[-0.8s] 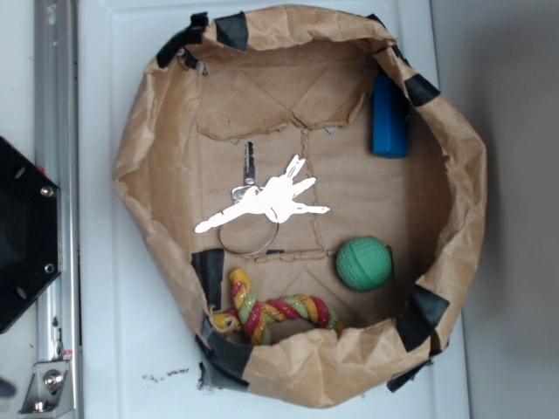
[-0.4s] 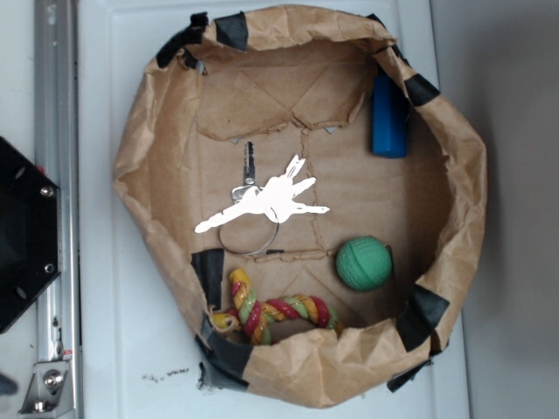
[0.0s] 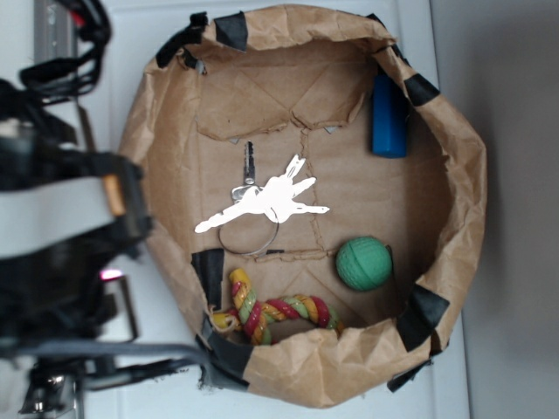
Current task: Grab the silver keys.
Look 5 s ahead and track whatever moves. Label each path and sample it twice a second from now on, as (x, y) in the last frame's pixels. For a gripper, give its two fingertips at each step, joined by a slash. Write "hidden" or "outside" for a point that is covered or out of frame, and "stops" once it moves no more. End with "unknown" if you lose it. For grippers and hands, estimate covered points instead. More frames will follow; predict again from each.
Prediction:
green rubber ball: (363, 263) (363, 263) (363, 263) (363, 263) (363, 263) (363, 263) (363, 263) (363, 263) (363, 263) (361, 263) (351, 266)
black robot gripper: (91, 144)/(128, 292) (222, 166)/(235, 300) (282, 166)/(278, 295) (295, 157)/(289, 280) (276, 141)/(281, 260) (258, 130)/(272, 246) (241, 137)/(259, 256) (243, 147)/(259, 263) (252, 160)/(263, 269) (259, 172)/(267, 269) (269, 185)/(276, 260)

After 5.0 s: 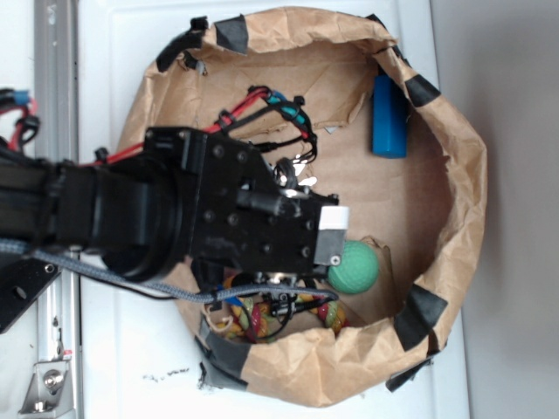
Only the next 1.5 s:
silver keys on ring: (263, 200) (271, 196) (282, 194) (291, 192)
black robot gripper: (269, 185)/(276, 260) (277, 200)/(280, 236) (287, 201)/(290, 231) (294, 203)/(297, 227)

